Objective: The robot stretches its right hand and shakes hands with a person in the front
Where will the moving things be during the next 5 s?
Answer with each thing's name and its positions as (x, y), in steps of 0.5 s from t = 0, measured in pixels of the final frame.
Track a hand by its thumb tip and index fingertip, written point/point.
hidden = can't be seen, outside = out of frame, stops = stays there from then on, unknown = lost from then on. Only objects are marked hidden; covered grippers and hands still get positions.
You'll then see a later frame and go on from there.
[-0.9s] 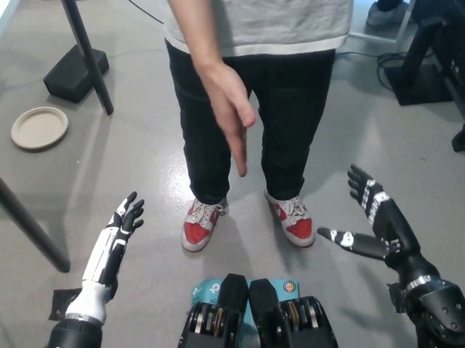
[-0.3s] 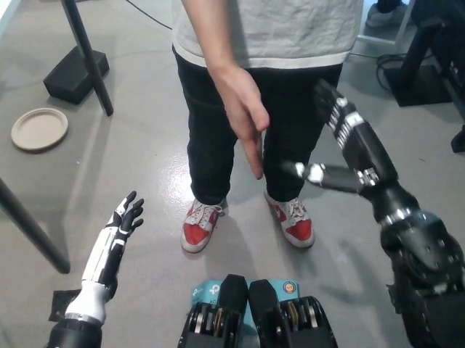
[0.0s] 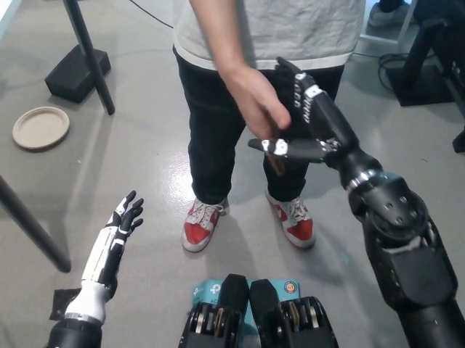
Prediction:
left robot hand: (126, 203)/(134, 191) (126, 202)/(134, 190) (126, 197)/(134, 185) (126, 196)/(135, 185) (126, 201)/(135, 189) (126, 193)/(134, 182) (125, 189)/(134, 178) (125, 190)/(134, 179) (125, 190)/(134, 178) (125, 184)/(134, 173) (126, 178)/(135, 167)
right robot hand: (248, 144)/(278, 58) (233, 133)/(258, 56) (233, 99)/(243, 46) (237, 81)/(245, 26) (234, 61)/(246, 0) (250, 98)/(256, 54) (246, 91)/(251, 43) (259, 71)/(278, 19) (262, 88)/(285, 33) (247, 140)/(264, 88) (244, 171)/(267, 100)
human hand: (285, 125)/(280, 174) (325, 97)/(301, 138) (312, 86)/(296, 119) (321, 79)/(306, 110) (347, 67)/(324, 94) (329, 87)/(310, 123) (319, 73)/(308, 109) (367, 64)/(347, 100) (371, 77)/(351, 112) (318, 106)/(317, 136) (307, 104)/(292, 157)

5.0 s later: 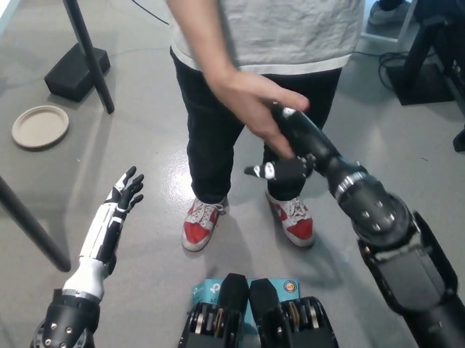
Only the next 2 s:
left robot hand: (126, 178)/(135, 167) (126, 179)/(134, 167) (126, 188)/(134, 176) (125, 193)/(134, 182) (125, 194)/(134, 183)
right robot hand: (244, 171)/(267, 100) (298, 180)/(335, 96) (311, 201)/(349, 132) (317, 216)/(354, 155) (314, 220)/(349, 158)
human hand: (307, 104)/(292, 157) (207, 110)/(198, 158) outside outside outside

